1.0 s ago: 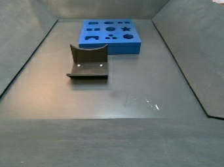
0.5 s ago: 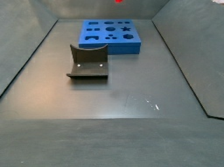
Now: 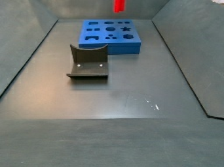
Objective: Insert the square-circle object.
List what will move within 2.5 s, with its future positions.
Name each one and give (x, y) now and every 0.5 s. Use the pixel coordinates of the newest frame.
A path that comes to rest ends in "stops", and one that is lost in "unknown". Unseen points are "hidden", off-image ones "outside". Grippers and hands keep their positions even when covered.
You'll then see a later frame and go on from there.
red square-circle peg: (119, 6) (123, 6) (123, 9) stops

